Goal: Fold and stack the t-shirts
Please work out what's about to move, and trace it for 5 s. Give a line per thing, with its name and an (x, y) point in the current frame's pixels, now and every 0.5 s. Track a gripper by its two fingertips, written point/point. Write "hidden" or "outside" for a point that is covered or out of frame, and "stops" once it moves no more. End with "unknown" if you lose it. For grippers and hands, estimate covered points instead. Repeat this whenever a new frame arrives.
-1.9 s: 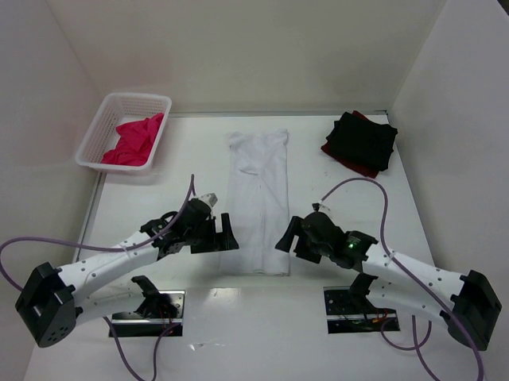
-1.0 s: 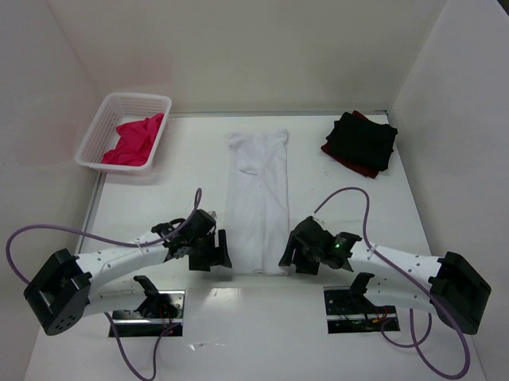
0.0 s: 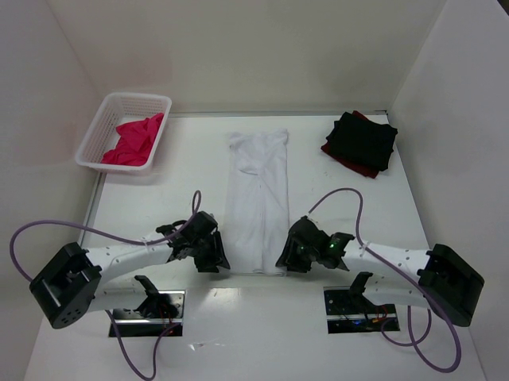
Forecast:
white t-shirt: (257, 204) (257, 204) (258, 198) (258, 184) (257, 177) stops
robot's left gripper: (219, 270)/(228, 267) (225, 268)/(225, 268) (231, 247)/(231, 247) (229, 214)/(229, 214) (229, 185)/(229, 185) (220, 175)/(239, 170) (211, 166)/(228, 162) (228, 205)/(246, 202) (235, 185)/(253, 182) (232, 173)/(250, 169) (216, 172)/(237, 167)
robot's right gripper: (277, 265)/(285, 268) (284, 269)/(285, 269) (286, 261)/(286, 261) (287, 215)/(287, 215) (282, 185)/(282, 185) (273, 172)/(284, 177) (287, 147)/(294, 151) (281, 183)/(289, 187) (277, 181)/(286, 185) (282, 175)/(292, 180) (286, 196)/(298, 202)

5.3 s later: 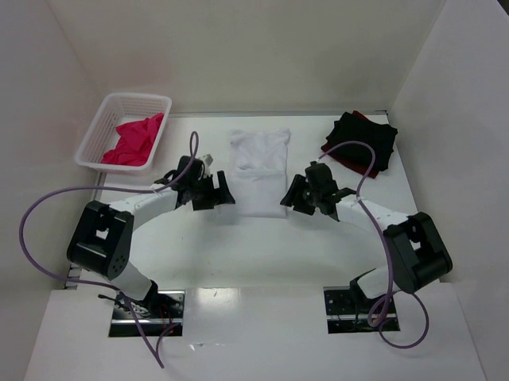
white t-shirt: (256, 174) (256, 174) (256, 174) (256, 177) (256, 185) (248, 209) (244, 208) (241, 199) (239, 195) stops
robot's left gripper: (214, 206)/(234, 201) (214, 215)/(231, 210) (220, 212)/(231, 209) (226, 211)/(226, 211) (226, 222)/(226, 222) (218, 239)/(218, 239) (210, 223)/(210, 223) (207, 181)/(207, 181) (211, 172)/(213, 171) (193, 159)/(214, 151) (219, 180)/(219, 180)
robot's right gripper: (281, 203)/(293, 208) (278, 211)/(291, 216) (280, 214)/(288, 218) (283, 214)/(283, 214) (285, 221)/(285, 221) (285, 239)/(285, 239) (281, 217)/(281, 217) (279, 179)/(279, 179) (275, 174)/(275, 174) (280, 156)/(283, 158) (252, 184)/(252, 184)

